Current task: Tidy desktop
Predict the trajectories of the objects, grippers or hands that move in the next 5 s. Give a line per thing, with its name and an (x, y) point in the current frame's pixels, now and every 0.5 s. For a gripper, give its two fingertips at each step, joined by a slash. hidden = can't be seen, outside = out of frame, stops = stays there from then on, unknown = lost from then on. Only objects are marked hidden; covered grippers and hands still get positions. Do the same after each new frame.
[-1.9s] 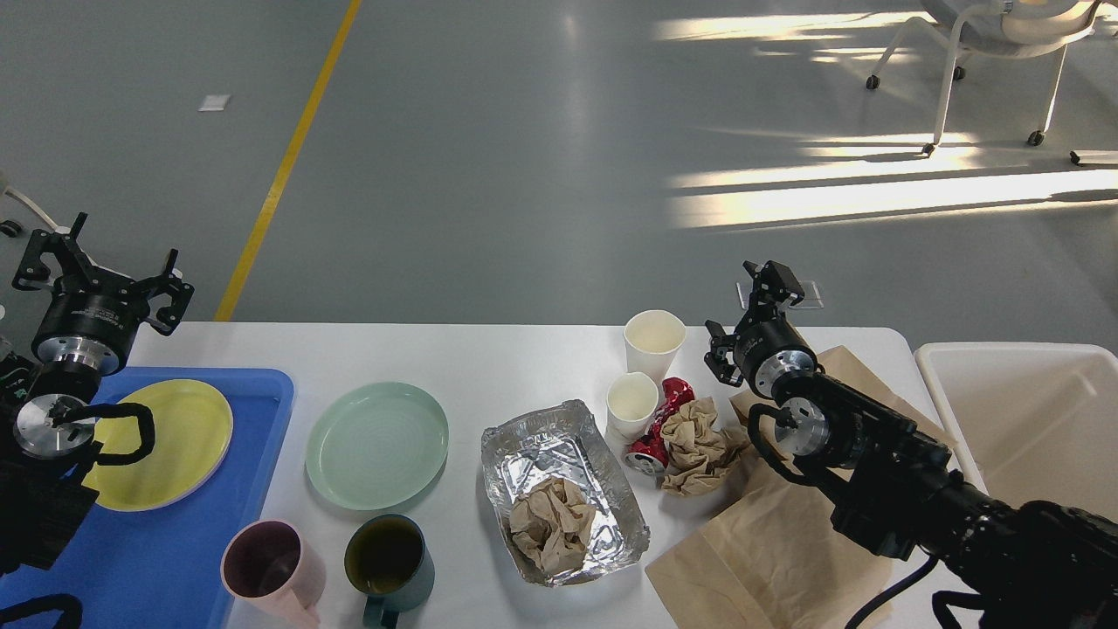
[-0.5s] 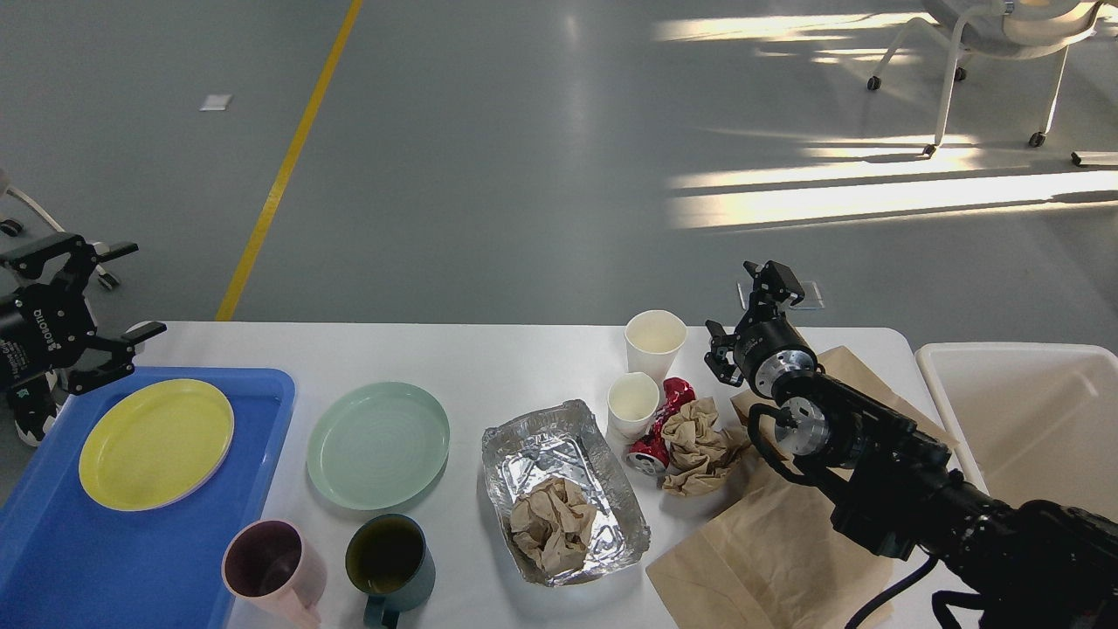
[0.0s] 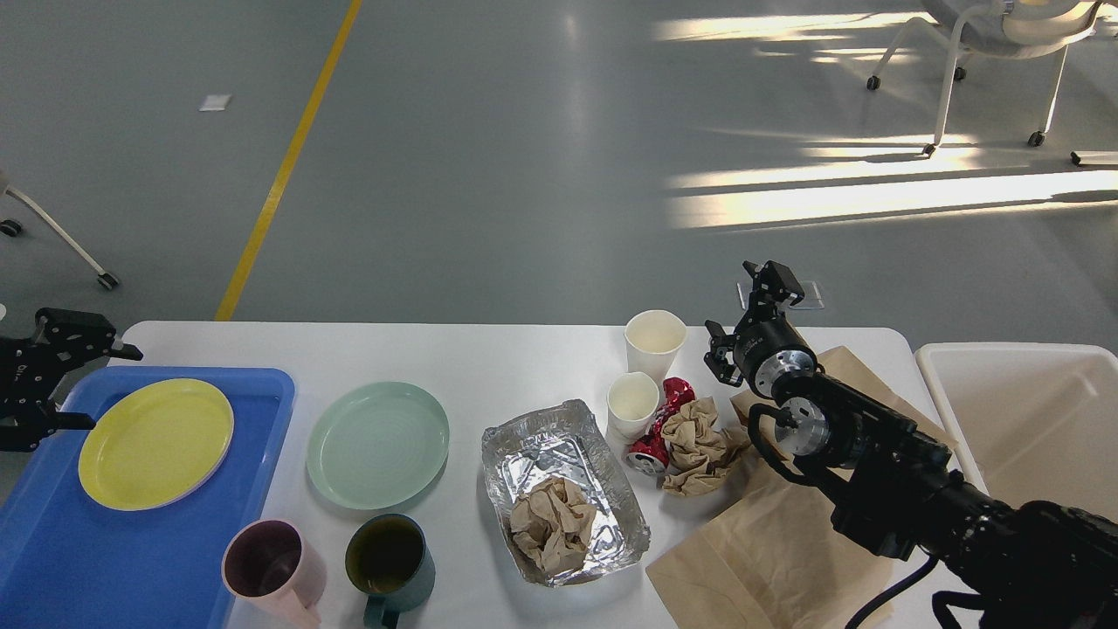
pink mug: (272, 570) (272, 570) (272, 570) (272, 570) (272, 570) (274, 570) (284, 573) (284, 546) (262, 464) (115, 466) (42, 537)
left gripper: (140, 355)/(93, 423) (119, 410)/(84, 392) (96, 514)/(197, 505) (116, 568)/(219, 559) (162, 574)/(244, 559) (197, 576)/(258, 560) (224, 574)/(249, 565) (229, 546)/(245, 539) (204, 467)/(219, 460) (44, 481)/(60, 471) outside

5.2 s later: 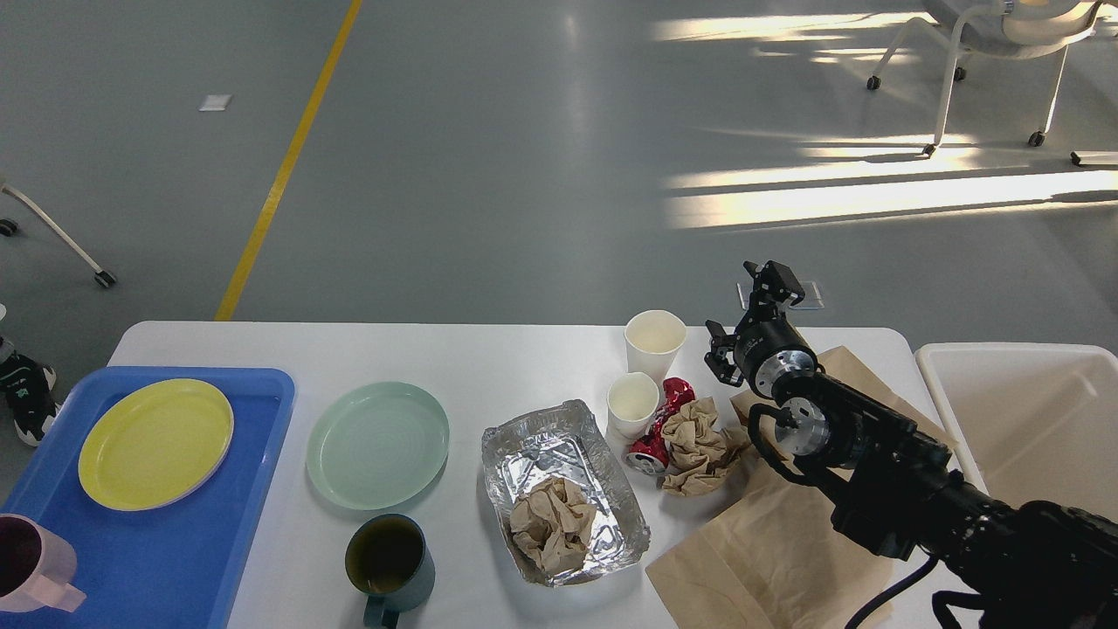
pink mug: (26, 564) (18, 582) (20, 595) stops
left gripper: outside outside outside outside (122, 404)/(218, 407) (193, 383)/(283, 393) (317, 464)/(398, 482) (314, 523)/(398, 525) (325, 530)/(395, 530) (356, 547)/(375, 548) (349, 524)/(364, 524)

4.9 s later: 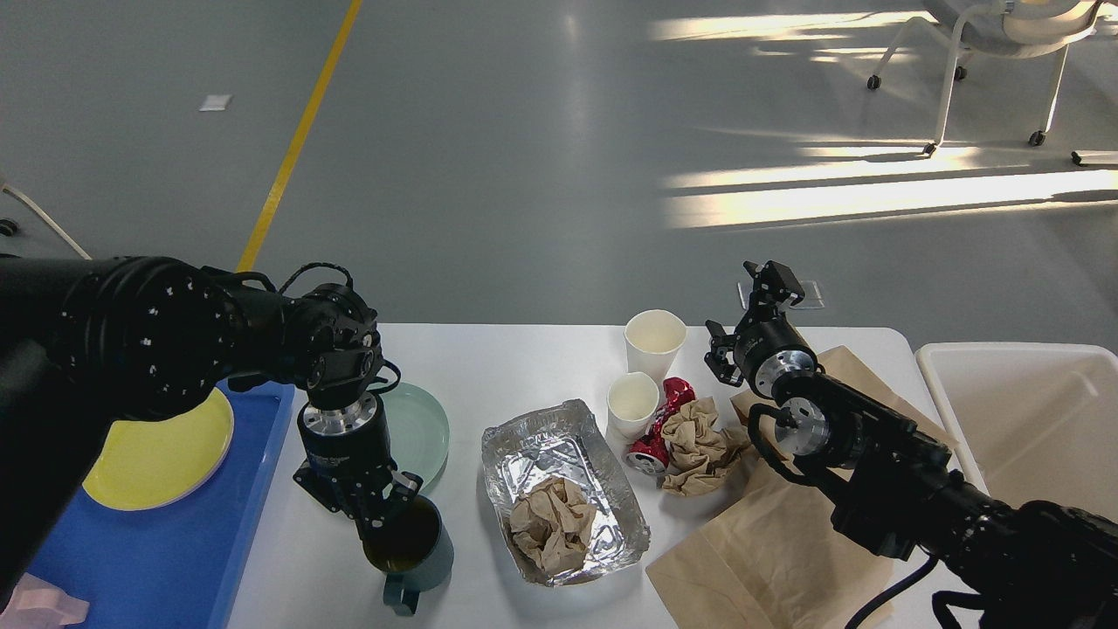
dark teal mug: (407, 549) (299, 536) (191, 523) (131, 556) (140, 562) stops
left gripper: (365, 524)/(381, 524) (247, 527)/(263, 521) (129, 529)/(145, 518) (65, 562)/(83, 551) (81, 574)/(98, 554) (52, 581)/(113, 542) (76, 435)/(167, 413) (222, 448)/(299, 439) (244, 455)/(319, 450) (255, 469)/(330, 460) (277, 473)/(348, 461)

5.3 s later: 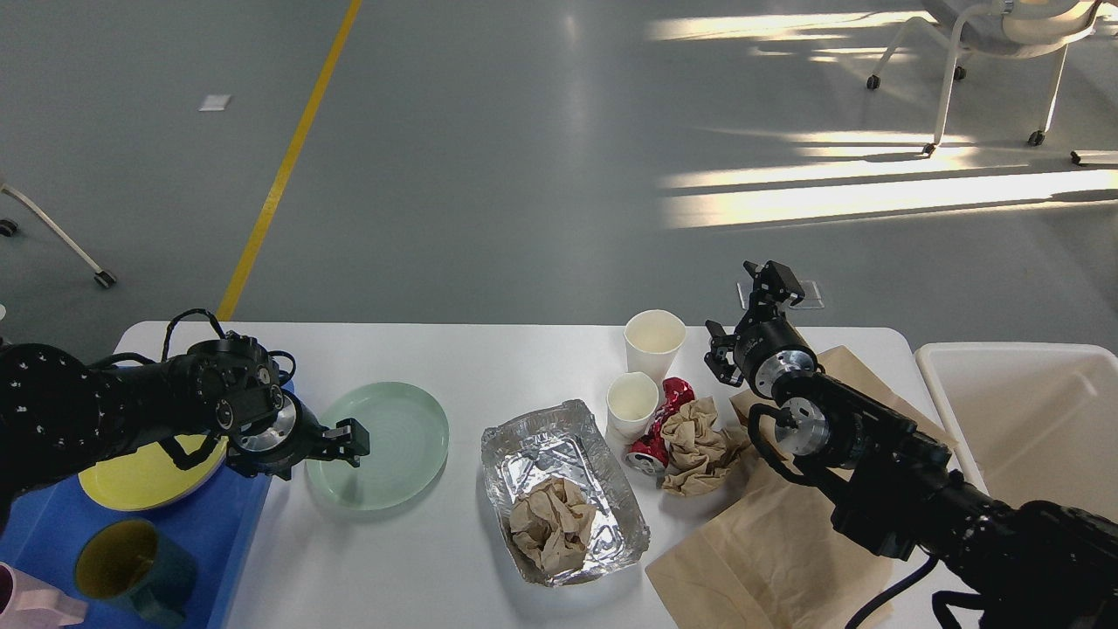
pale green plate: (377, 446) (377, 446) (377, 446) (383, 443) (391, 464) (375, 434) (322, 390) (217, 398) (169, 412) (151, 423) (141, 434)
left gripper: (288, 475)/(358, 461) (295, 480)/(349, 469) (304, 487)/(337, 480) (314, 487)/(337, 480) (319, 490)/(334, 486) (297, 451)/(310, 447) (238, 412)/(250, 407) (132, 433)/(144, 426) (84, 451)/(97, 444) (65, 463)/(77, 454) (49, 473)/(65, 462)

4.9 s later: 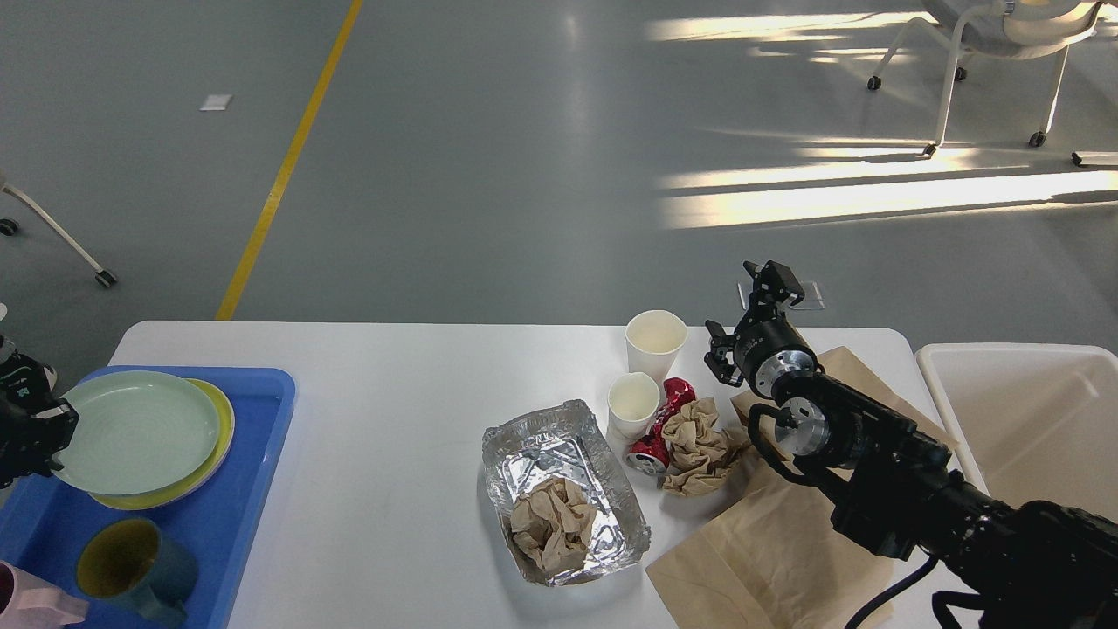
left gripper: (49, 472)/(61, 463) (44, 452)/(72, 434) (27, 347)/(55, 326) (41, 289)/(69, 281) (51, 208)/(107, 279) (59, 176)/(130, 240) (105, 181)/(176, 236) (102, 170)/(182, 213) (136, 182)/(212, 220) (189, 185)/(253, 229) (183, 189)/(250, 231)

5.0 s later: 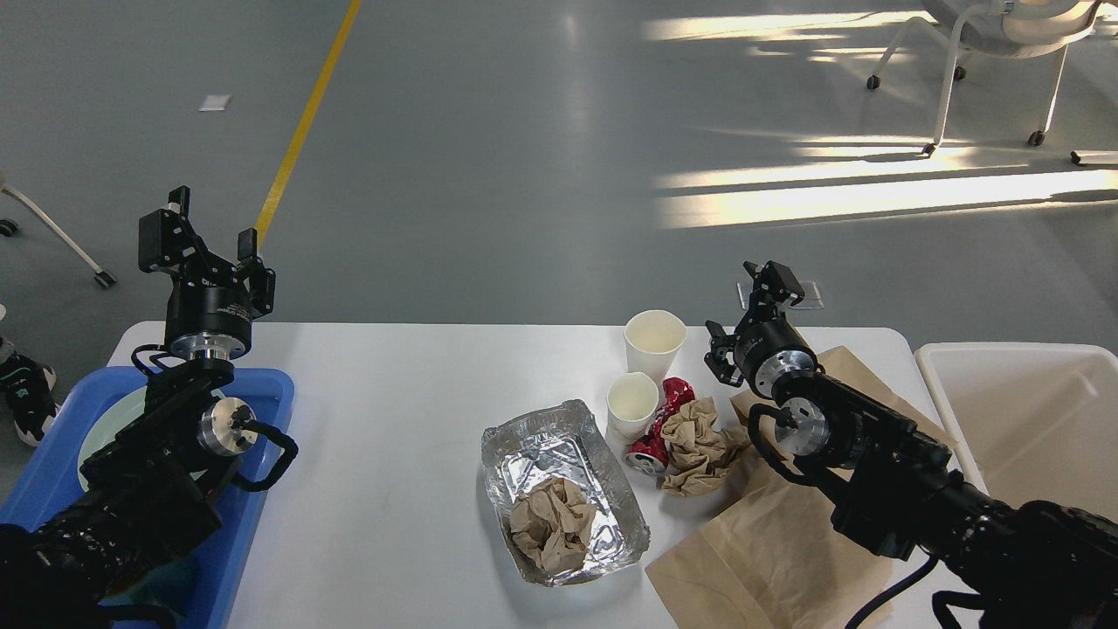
right gripper: (709, 323)/(748, 264) (709, 323)/(748, 264) (710, 320)/(749, 261) (722, 302)/(764, 243) (747, 287)/(792, 227) (784, 265)/(832, 204) (810, 227)/(857, 167) (748, 257)/(773, 214) (686, 286)/(688, 261) (683, 307)/(648, 279) (683, 320)/(618, 292)

